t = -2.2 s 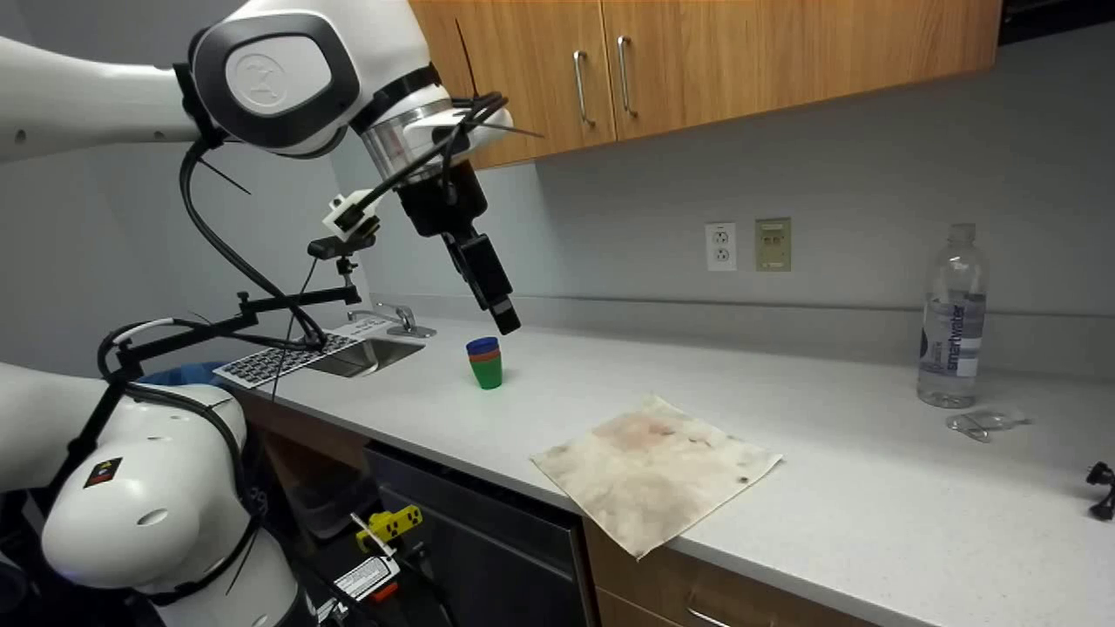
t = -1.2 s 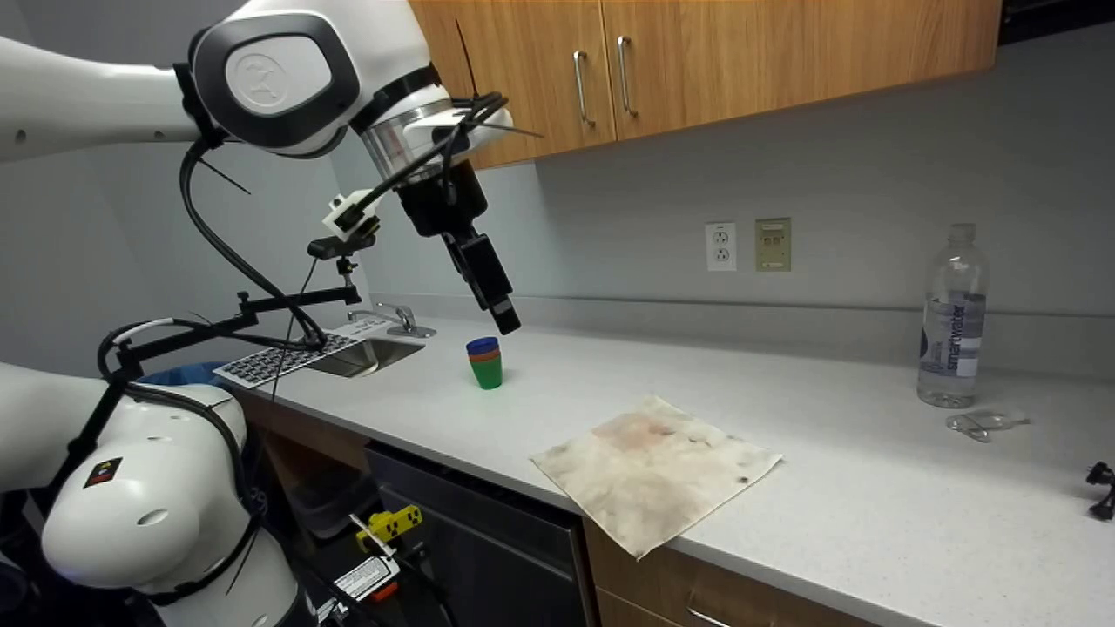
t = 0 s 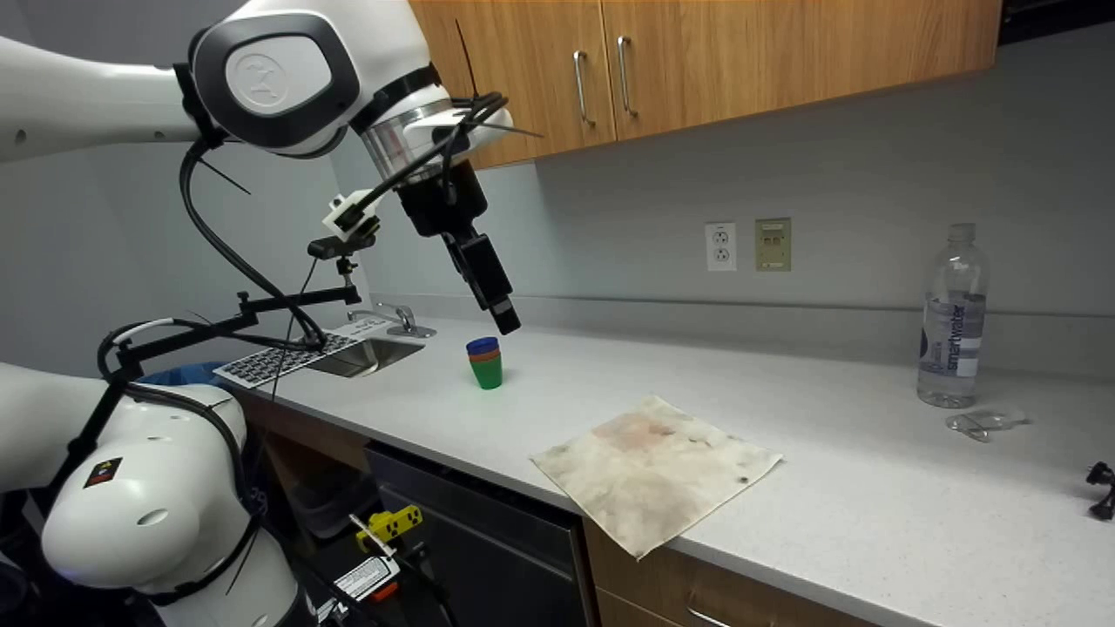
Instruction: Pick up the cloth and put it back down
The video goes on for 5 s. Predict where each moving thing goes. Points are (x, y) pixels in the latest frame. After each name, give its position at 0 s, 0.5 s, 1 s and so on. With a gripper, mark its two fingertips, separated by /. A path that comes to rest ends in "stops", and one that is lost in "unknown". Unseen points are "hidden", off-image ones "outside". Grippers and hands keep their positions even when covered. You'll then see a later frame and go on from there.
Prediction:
gripper: (512, 330)/(492, 308) (512, 330)/(492, 308) (512, 330)/(492, 308) (512, 330)/(492, 308) (512, 330)/(492, 308) (546, 387)/(525, 358) (573, 438)/(553, 403) (569, 442)/(550, 407) (544, 452)/(540, 412) (539, 468)/(545, 424) (539, 468)/(546, 423)

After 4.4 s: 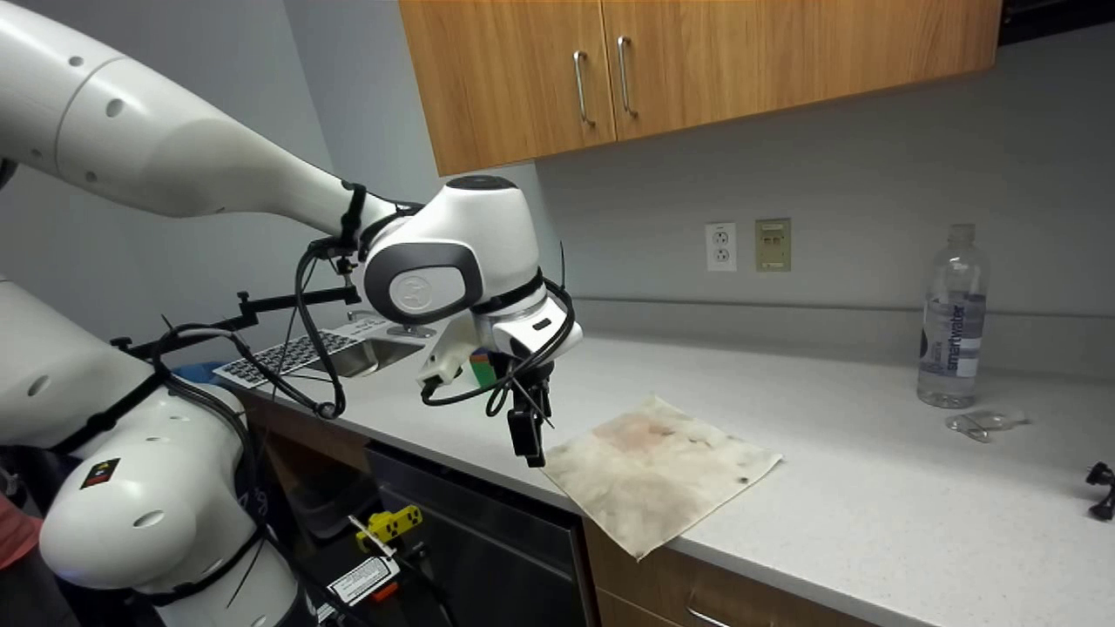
gripper: (538, 464)/(544, 420) (539, 468)/(546, 423) (537, 473)/(545, 428) (538, 480)/(552, 433) (558, 491)/(573, 443) (561, 508)/(581, 460) (559, 510)/(584, 461) (563, 509)/(584, 459) (577, 505)/(593, 454) (583, 516)/(598, 464) (585, 517)/(599, 467)

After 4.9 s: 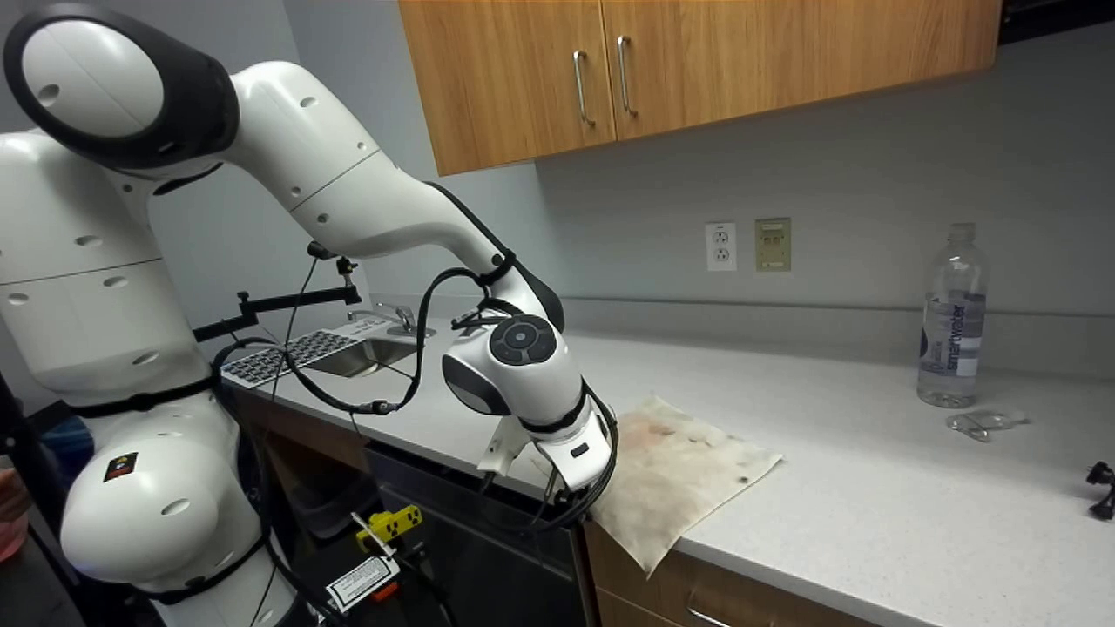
stained beige cloth: (659, 475) (659, 475) (660, 475) (660, 476) (660, 477) (659, 478) (636, 475) (608, 467) (587, 470) (574, 473) (569, 455)
gripper: (585, 518)/(599, 467) (587, 515)/(595, 485) (595, 502)/(595, 500) (605, 497)/(605, 496) (614, 493)/(614, 492) (618, 503)/(617, 502) (575, 461)/(574, 460) (558, 404)/(557, 404) (540, 405)/(540, 405) (526, 406)/(526, 406) (545, 378)/(545, 378)

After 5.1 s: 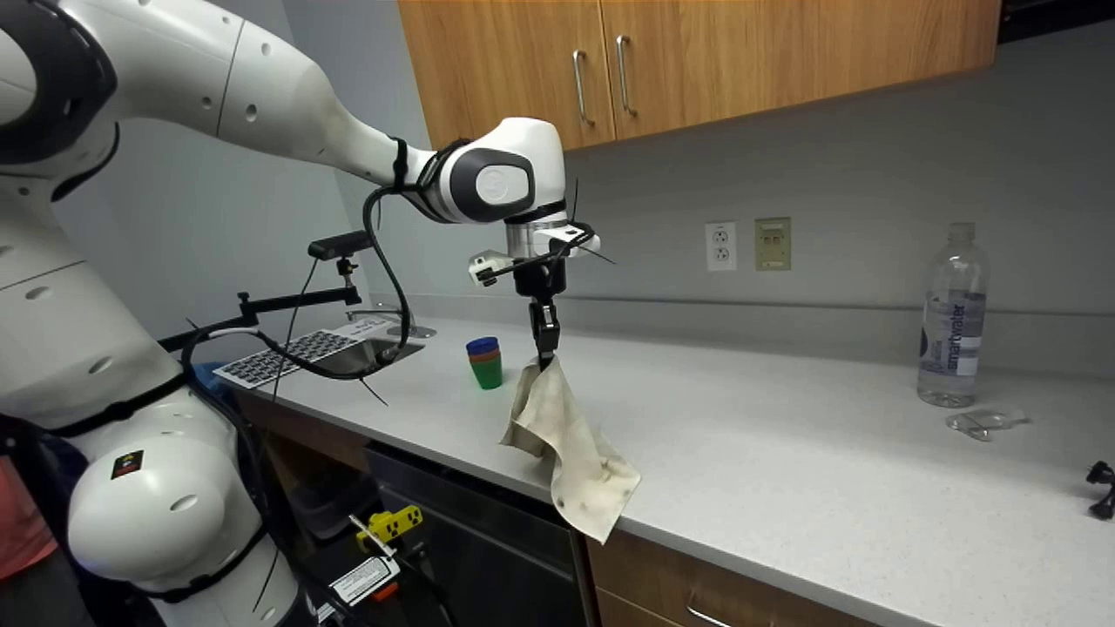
stained beige cloth: (568, 449) (576, 426) (584, 402) (573, 409) (566, 409) (566, 409) (569, 412) (581, 422) (590, 434) stops
gripper: (549, 371)/(548, 371) (564, 340)/(563, 339) (569, 328)/(569, 327) (551, 341)/(551, 340) (544, 341)/(544, 340) (544, 341)/(544, 340) (546, 345)/(546, 344) (590, 361)/(589, 361) (606, 391)/(606, 390) (569, 410)/(568, 410) (548, 406)/(548, 405)

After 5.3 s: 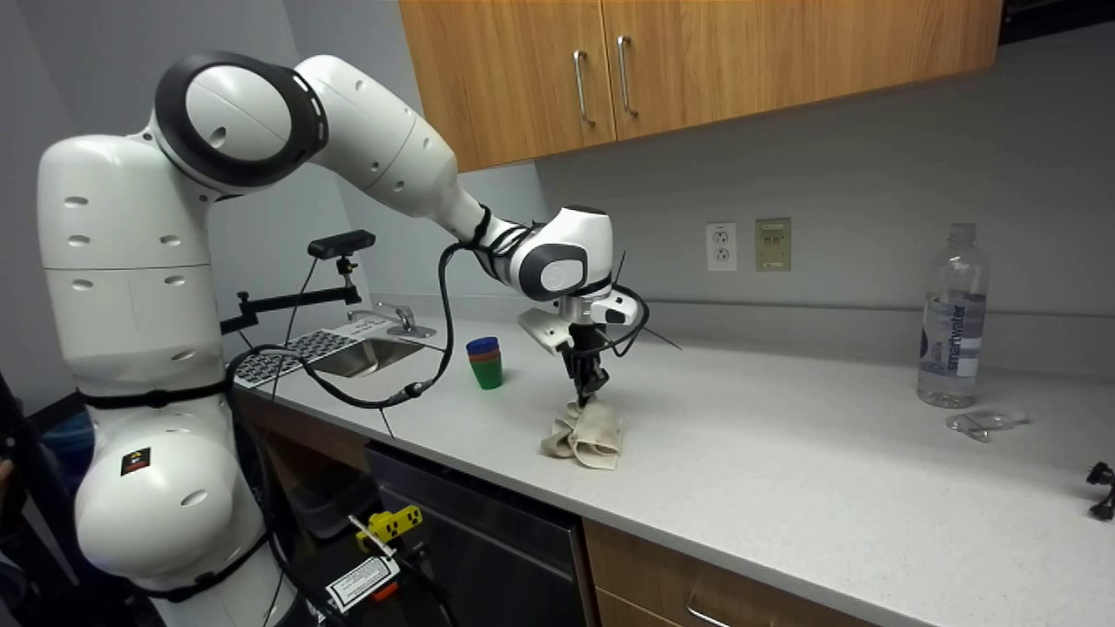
gripper: (584, 405)/(583, 405) (606, 417)/(606, 417) (588, 429)/(587, 429) (574, 432)/(574, 431) (581, 428)/(577, 424) (589, 428)/(570, 413) (595, 405)/(566, 390) (586, 385)/(557, 372) (578, 336)/(546, 326) (574, 308)/(541, 299) (577, 308)/(543, 298)

